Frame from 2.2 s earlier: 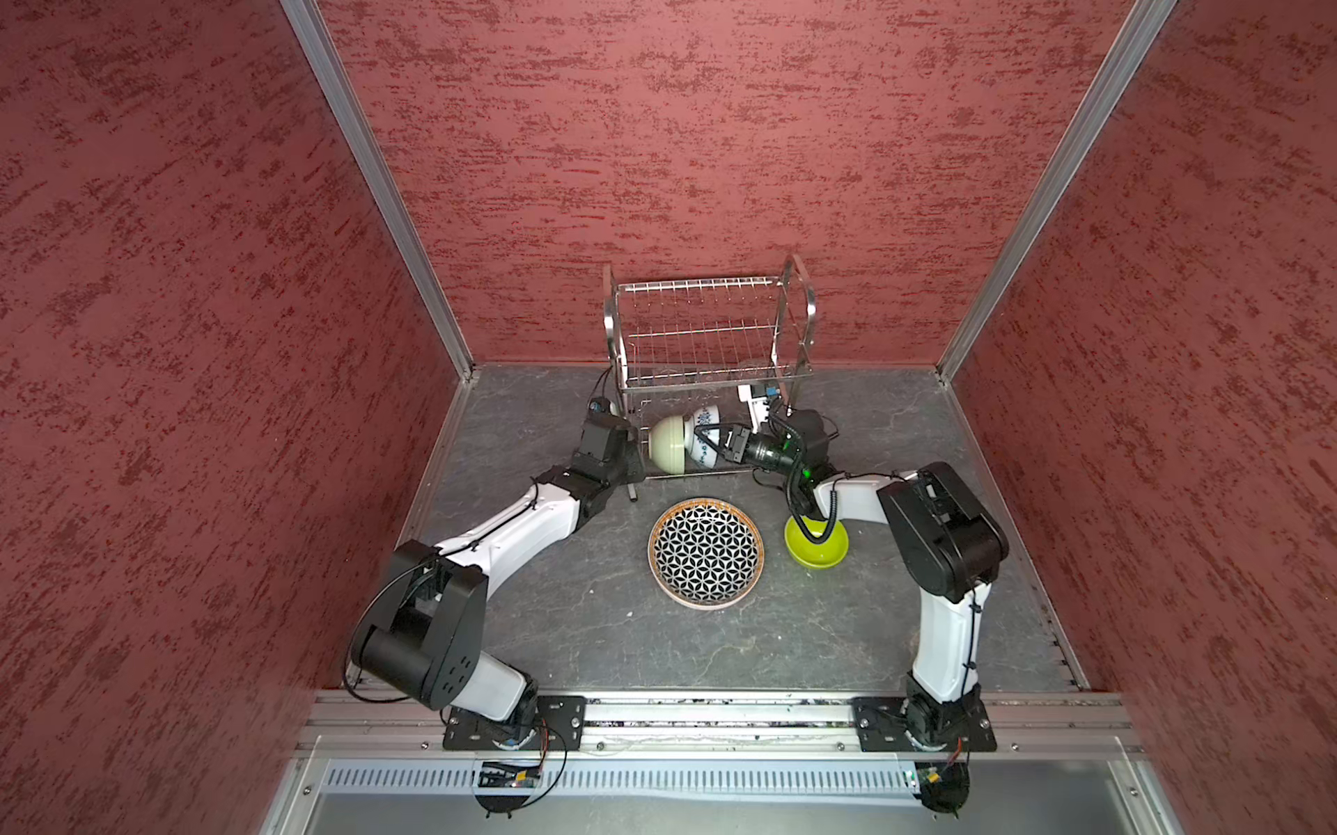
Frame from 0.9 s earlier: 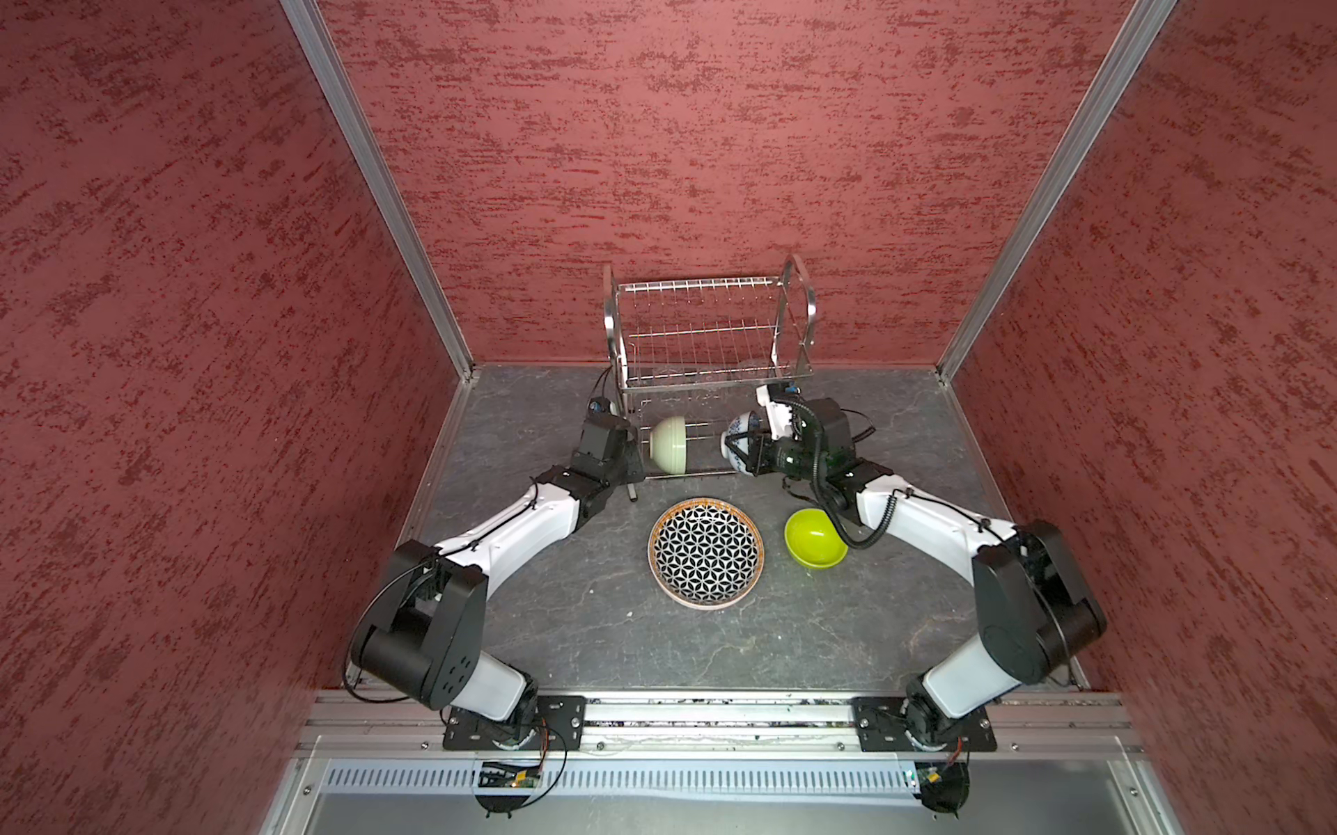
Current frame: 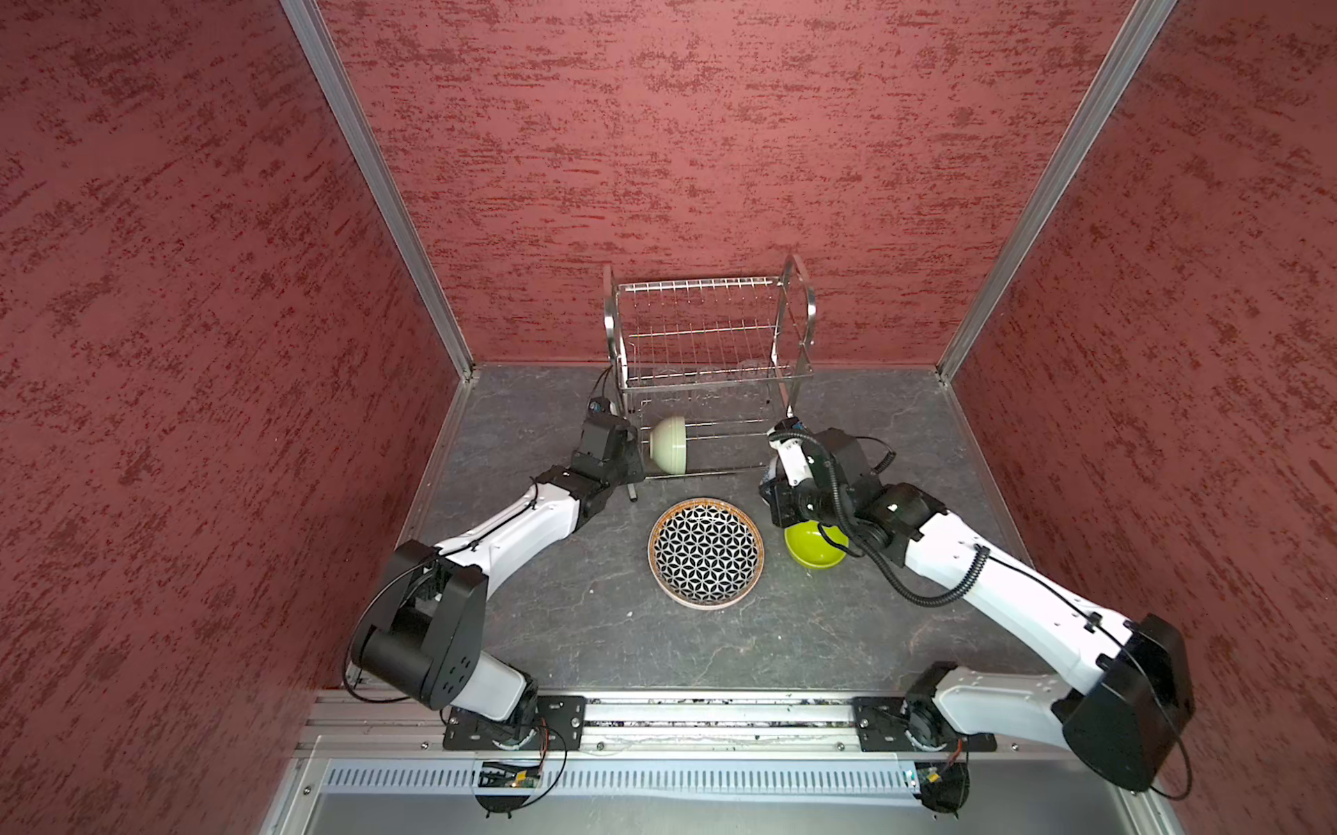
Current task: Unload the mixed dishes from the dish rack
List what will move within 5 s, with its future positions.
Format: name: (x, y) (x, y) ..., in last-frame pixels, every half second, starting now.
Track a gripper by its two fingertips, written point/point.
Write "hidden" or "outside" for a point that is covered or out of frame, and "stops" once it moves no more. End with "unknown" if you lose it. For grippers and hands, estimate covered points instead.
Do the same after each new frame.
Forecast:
blue and white patterned bowl: (785, 495) hidden (815, 533) stops
robot's right gripper: (759, 491)/(762, 490) (788, 521)/(792, 520) (786, 533)/(790, 532) (782, 539)/(791, 536) (777, 537)/(797, 532) (781, 534)/(785, 533) (784, 532)/(785, 532) (778, 538)/(797, 532) (749, 499)/(768, 494) (701, 483)/(720, 477) (691, 477)/(708, 472)

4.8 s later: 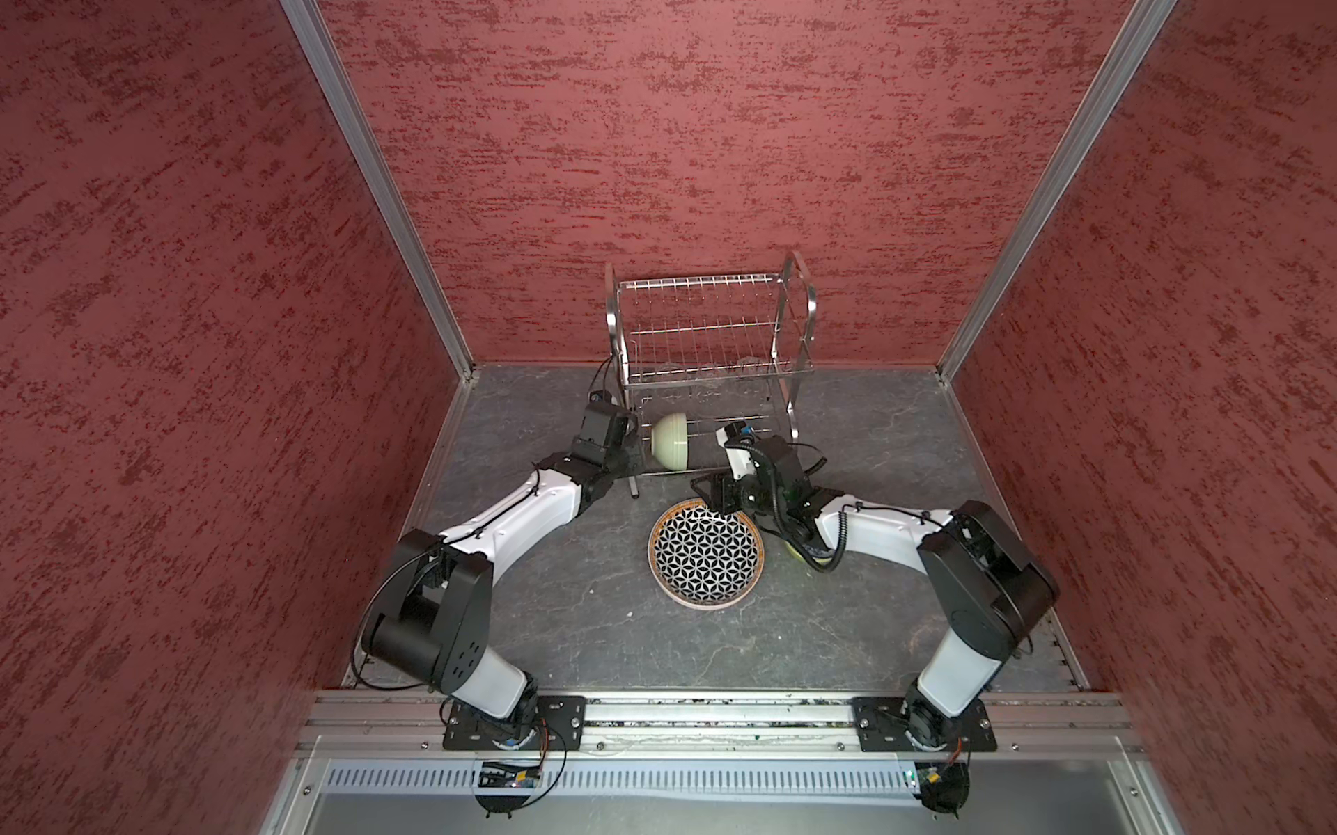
robot's right gripper: (692, 483)/(710, 478) (685, 471)/(700, 468) (681, 452)/(695, 447) (673, 434)/(685, 430) (673, 429)/(677, 428) (672, 432)/(673, 432) (677, 428)/(677, 428) (682, 430)/(682, 431) (691, 440)/(692, 440) (686, 421)/(686, 422) (686, 426)/(687, 426)

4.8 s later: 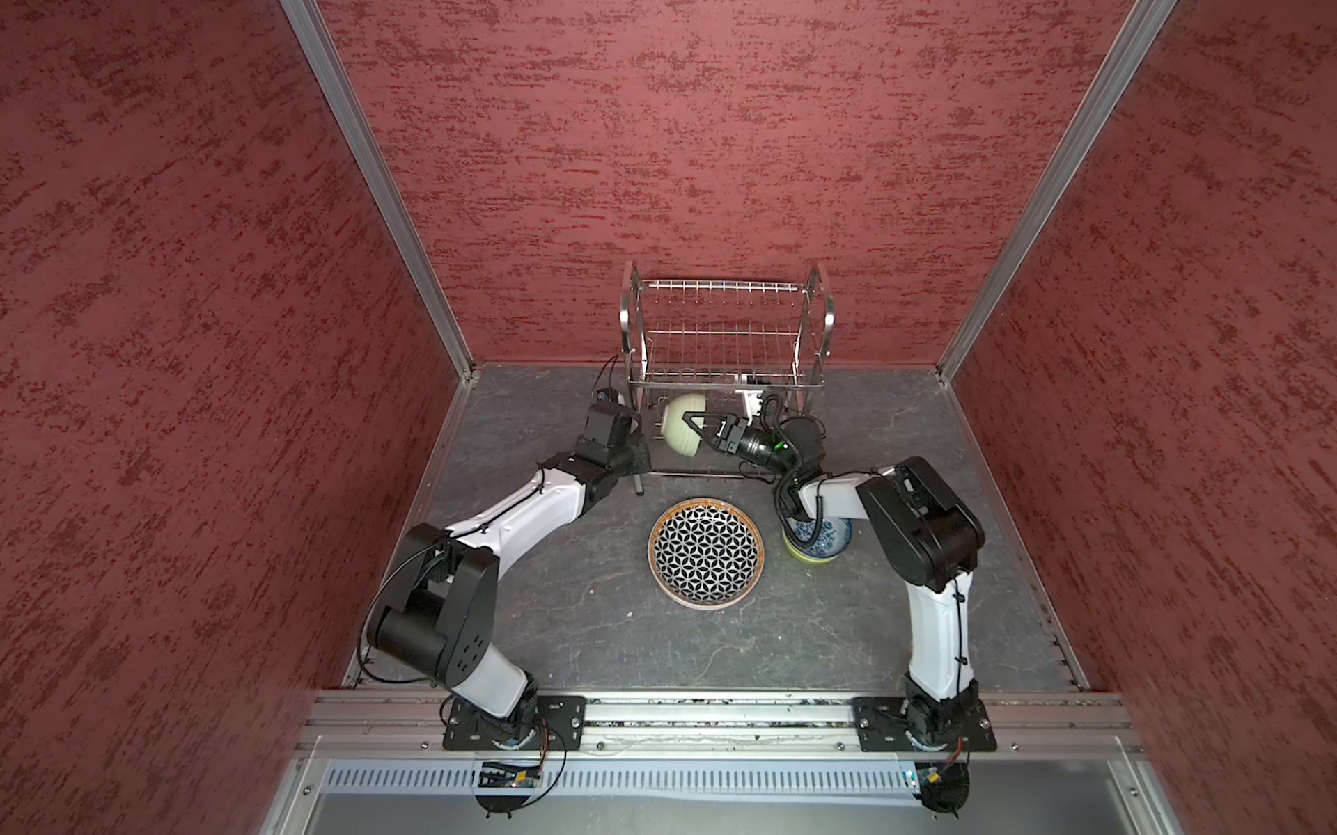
pale green bowl: (683, 424) (683, 447) (706, 488) hidden hidden hidden (810, 524) stops
robot's right gripper: (686, 413)/(686, 413) (686, 439)/(686, 439) (697, 487)/(698, 486) (779, 510)/(783, 509) (793, 517)/(796, 516) (785, 518)/(788, 517) (787, 529)/(790, 528) stops

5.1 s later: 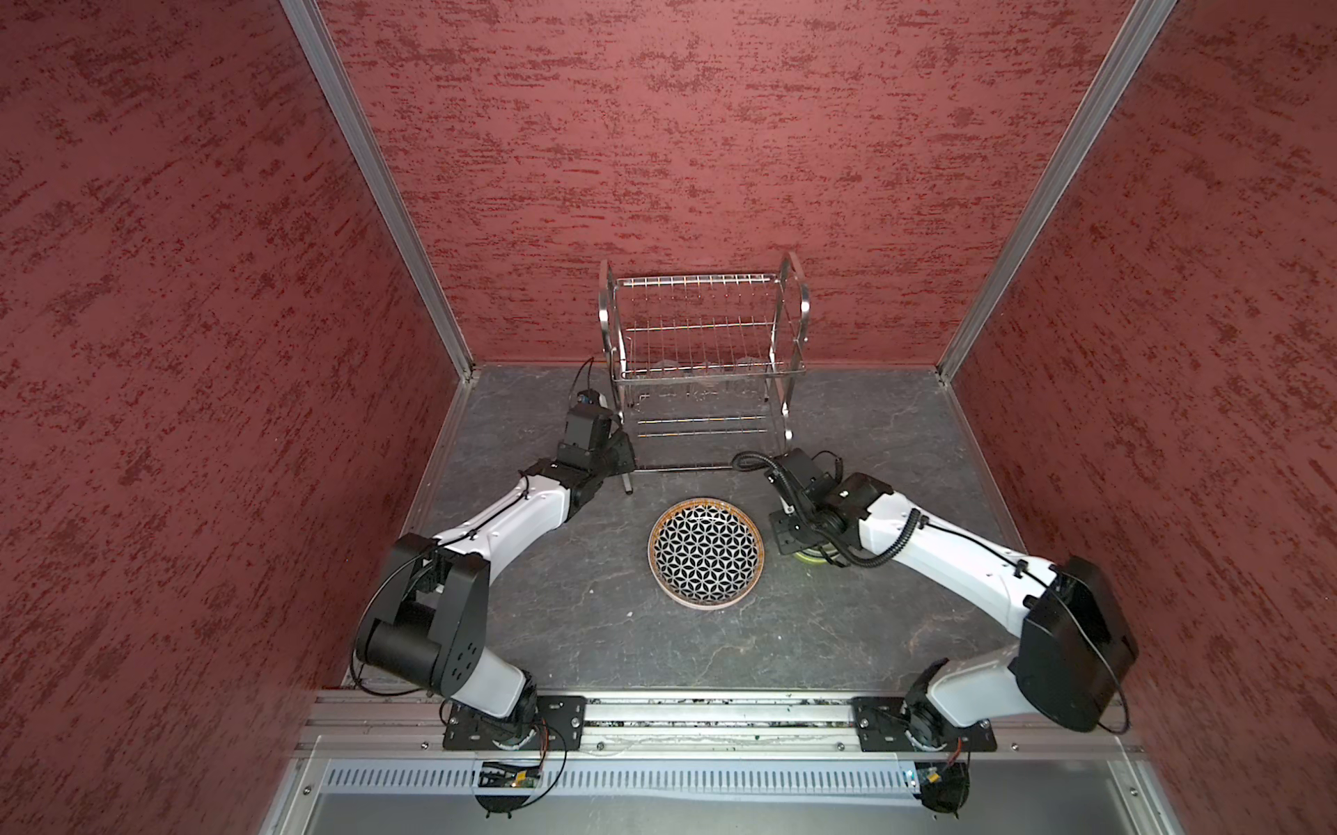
clear drinking glass: (696, 376) (696, 376) (694, 377) (694, 379) (691, 380) (689, 381) (688, 384) (684, 384) (685, 384) (687, 388) (688, 403)
robot's left gripper: (618, 445)/(624, 444) (619, 446)/(625, 445) (621, 452)/(628, 451) (622, 458)/(629, 456) (620, 463)/(627, 461) (621, 467)/(628, 466) stops
robot's right gripper: (781, 535)/(797, 530) (748, 506)/(773, 498) (704, 482)/(745, 465) (702, 457)/(741, 445) (697, 411)/(732, 403) (690, 410)/(726, 402) (680, 397)/(716, 390) (675, 390)/(712, 384) (677, 387)/(707, 382) (678, 388)/(707, 383) (681, 406)/(708, 402)

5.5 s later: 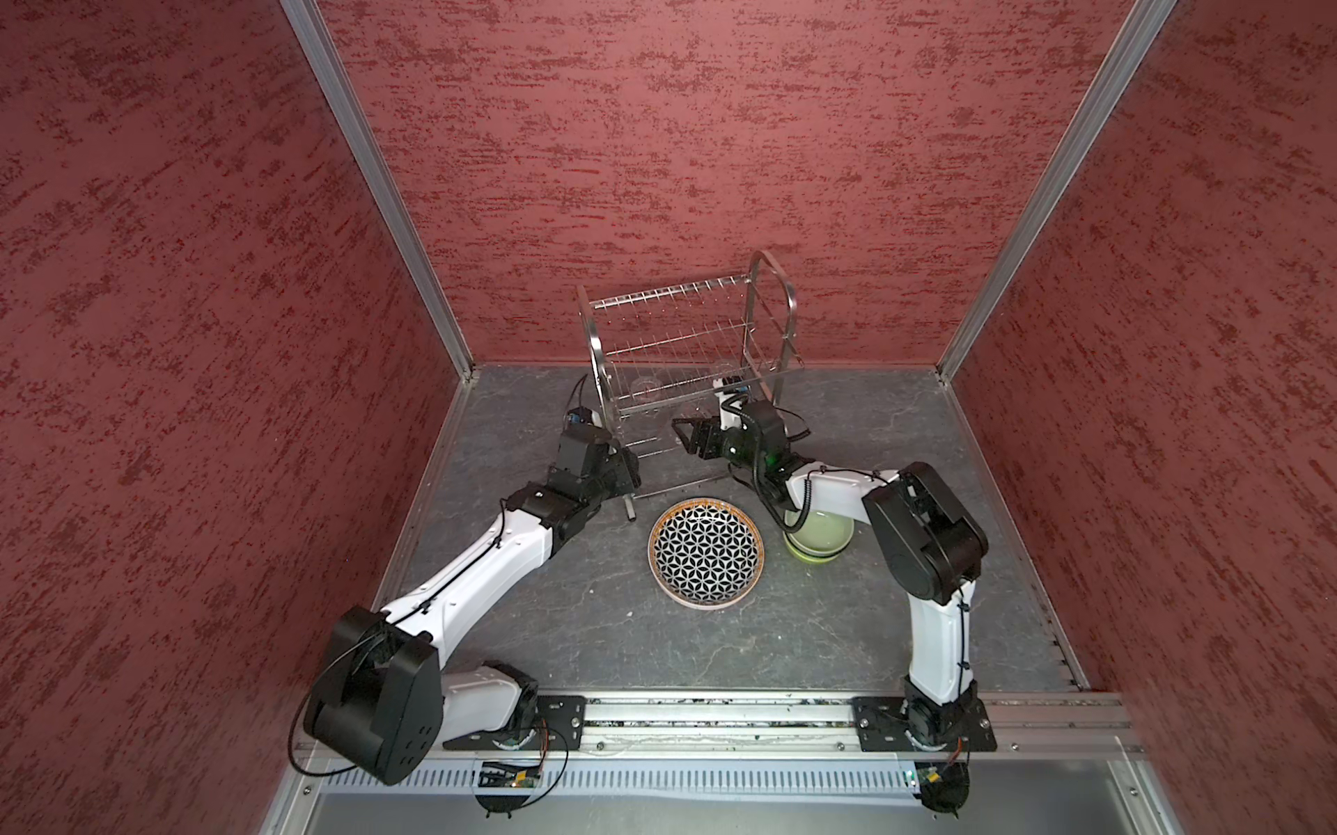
clear drinking glass: (689, 417) (699, 428) (708, 442) (716, 453) (716, 453) (719, 450) (725, 447) (725, 445) (707, 450) (658, 469) hidden
robot's left gripper: (608, 467)/(636, 459) (592, 468)/(627, 458) (613, 498)/(648, 490) (664, 491)/(695, 488) (691, 481)/(718, 482) (707, 464)/(724, 464) (724, 460)/(726, 460) (726, 456)/(728, 456) (715, 460)/(716, 460) (661, 467)/(664, 467) (609, 529)/(612, 529)
robot's right gripper: (676, 421)/(700, 419) (683, 429)/(705, 427) (695, 441)/(715, 440) (714, 448)/(731, 448) (720, 445)/(731, 447) (725, 446)/(731, 450) (735, 435)/(732, 441) (735, 442)/(731, 447) (762, 436)/(771, 435) (759, 448)/(783, 451) (761, 452)/(786, 455)

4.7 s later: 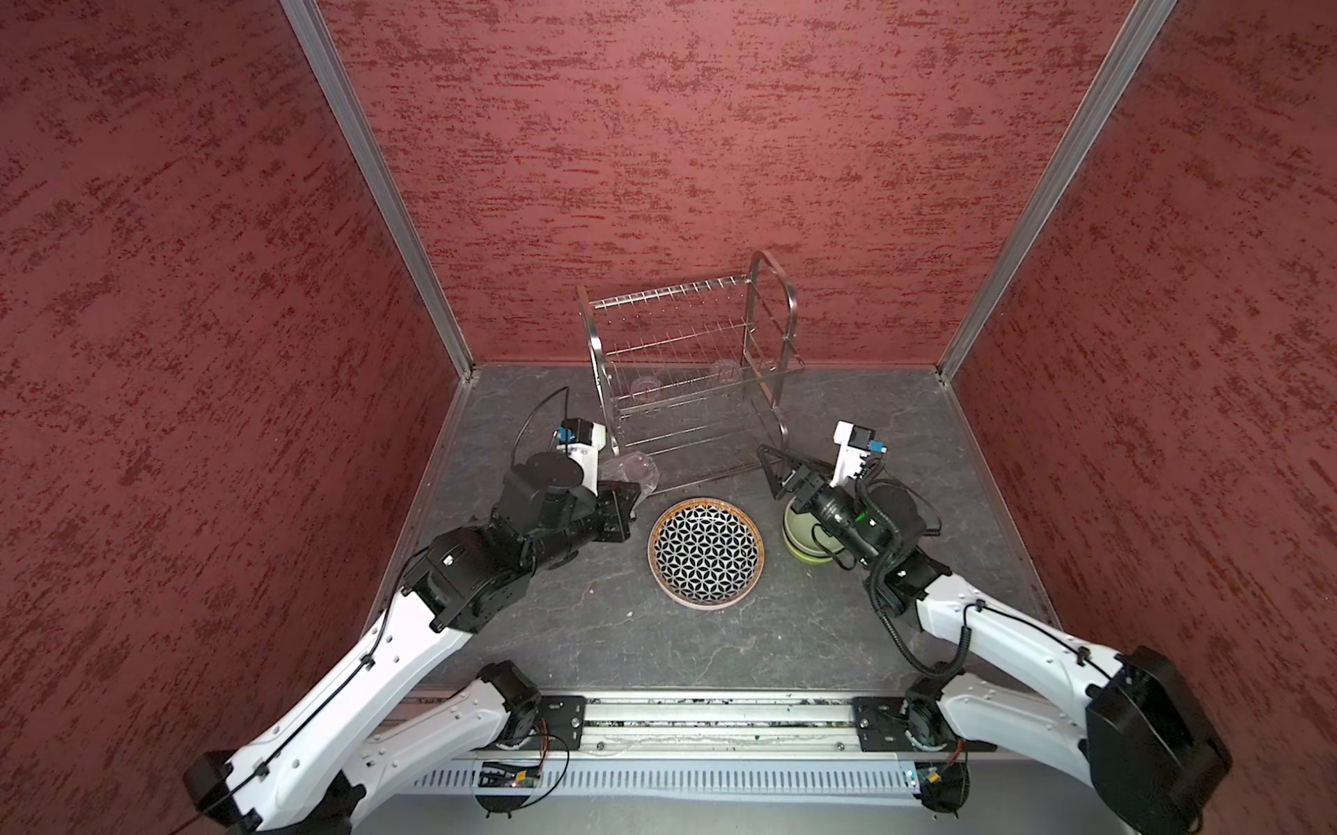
clear drinking glass: (633, 480) hidden hidden hidden hidden hidden (623, 582) stops
robot's left gripper: (637, 488)/(640, 488) (606, 540)/(610, 540) (622, 574)/(625, 574) (639, 590)/(642, 591) (643, 590)/(649, 592) (642, 587)/(656, 591) (625, 543)/(665, 550) (597, 504)/(654, 502) (601, 482)/(645, 475) (612, 473)/(639, 469) (620, 470)/(630, 469)
robot's right gripper: (760, 449)/(784, 452) (763, 451)/(787, 455) (767, 457)/(792, 462) (765, 457)/(791, 463) (765, 457)/(791, 463) (765, 458)/(790, 463) (763, 461)/(791, 466) (737, 451)/(767, 453) (728, 449)/(760, 450) stops

